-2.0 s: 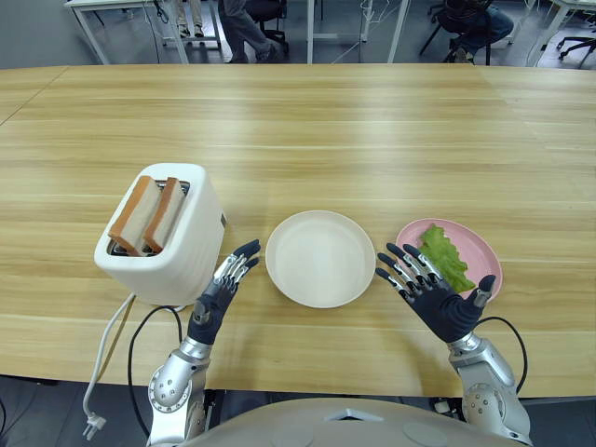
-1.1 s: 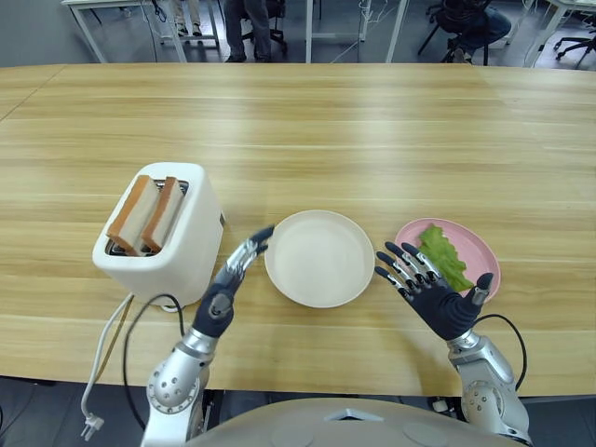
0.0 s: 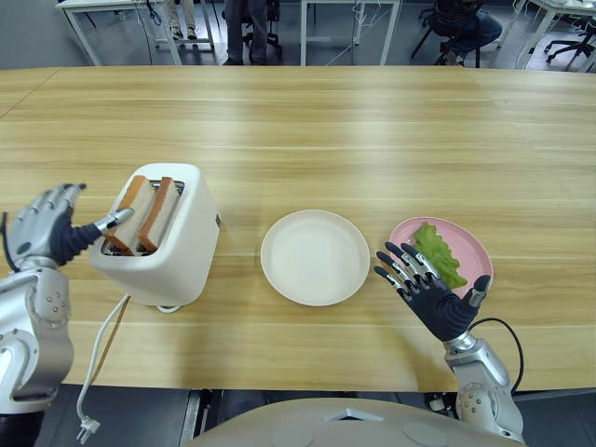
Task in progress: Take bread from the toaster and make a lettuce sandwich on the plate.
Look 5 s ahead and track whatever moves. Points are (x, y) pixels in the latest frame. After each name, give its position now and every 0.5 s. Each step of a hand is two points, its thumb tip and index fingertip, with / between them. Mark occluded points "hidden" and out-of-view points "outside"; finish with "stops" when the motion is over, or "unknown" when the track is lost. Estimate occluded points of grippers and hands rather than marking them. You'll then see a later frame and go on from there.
bread slice: (130, 220) (129, 217) (138, 199) (152, 171) (166, 143) (279, 202) (325, 245) (320, 254) (321, 256) stops
green lettuce leaf: (438, 255) (438, 255) (443, 257) (443, 257) (443, 257) (444, 259) (444, 261) (442, 252) (437, 237) (433, 223) (380, 216)
left robot hand: (132, 211)/(85, 185) (138, 231)/(89, 206) (135, 203)/(111, 183) (135, 158)/(106, 144) (135, 112)/(101, 106) (260, 175)/(237, 169) (316, 223)/(299, 217) (295, 219)/(266, 199) (267, 198)/(218, 156) (239, 177)/(171, 112) (181, 199)/(117, 157)
right robot hand: (487, 277)/(402, 244) (487, 277)/(403, 245) (487, 277)/(404, 246) (482, 275)/(399, 244) (478, 274)/(395, 242) (435, 261)/(401, 202) (427, 260)/(428, 202) (437, 256)/(442, 213) (440, 242)/(440, 209) (444, 229)/(438, 204) (393, 221)/(384, 199)

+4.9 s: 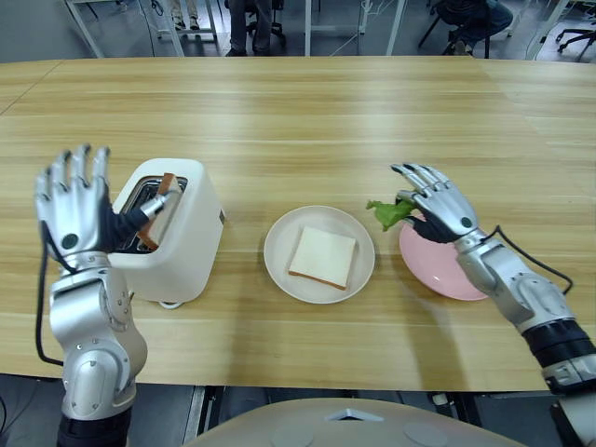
bread slice: (322, 258) (322, 258) (322, 258) (322, 258) (322, 258) (322, 258) (318, 259) (314, 256) (310, 249) stops
bread slice: (161, 213) (168, 214) (160, 207) (166, 163) (252, 187) (317, 232) (317, 241) (315, 243) (304, 240) stops
green lettuce leaf: (393, 212) (328, 230) (316, 250) (312, 247) (313, 247) (315, 248) (308, 248) (302, 246) (287, 245) stops
cream plate: (319, 253) (319, 253) (319, 253) (319, 253) (319, 253) (319, 253) (315, 254) (311, 253) (302, 249) stops
left robot hand: (175, 193)/(106, 148) (202, 225)/(159, 193) (170, 201)/(149, 184) (161, 148)/(141, 135) (234, 169)/(221, 161) (295, 215)/(289, 210) (300, 224)/(294, 219) (303, 228)/(294, 223) (333, 209)/(299, 167) (276, 184)/(226, 129) (257, 234)/(260, 217)
right robot hand: (406, 218)/(398, 196) (341, 232)/(332, 213) (323, 264)/(315, 233) (323, 261)/(314, 211) (360, 262)/(356, 192) (370, 305)/(350, 224) (349, 309)/(330, 245) (332, 297)/(314, 249) (333, 291)/(317, 250) (333, 292)/(316, 251) (360, 230)/(346, 224)

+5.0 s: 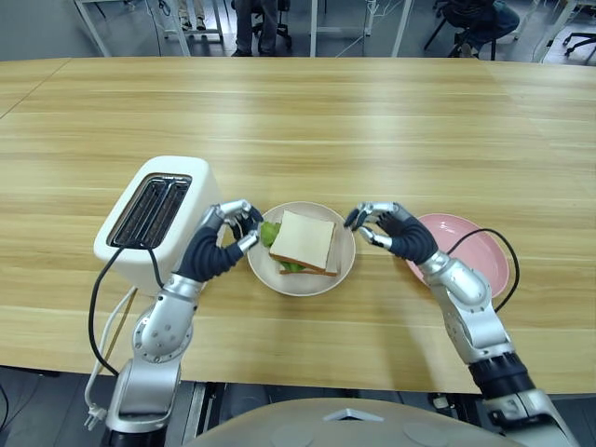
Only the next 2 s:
bread slice: (310, 249) (307, 250) (306, 232) (314, 192) (322, 190)
bread slice: (304, 240) (301, 242) (302, 227) (313, 183) (321, 181)
green lettuce leaf: (287, 245) (285, 247) (288, 230) (301, 184) (309, 183)
cream plate: (302, 249) (299, 250) (301, 232) (312, 189) (320, 187)
left robot hand: (257, 234)/(260, 217) (278, 283)/(281, 271) (290, 284)/(294, 275) (282, 222)/(286, 211) (304, 250)/(296, 201)
right robot hand: (360, 230)/(346, 224) (346, 294)/(335, 286) (326, 304)/(318, 294) (321, 233)/(315, 221) (328, 251)/(319, 211)

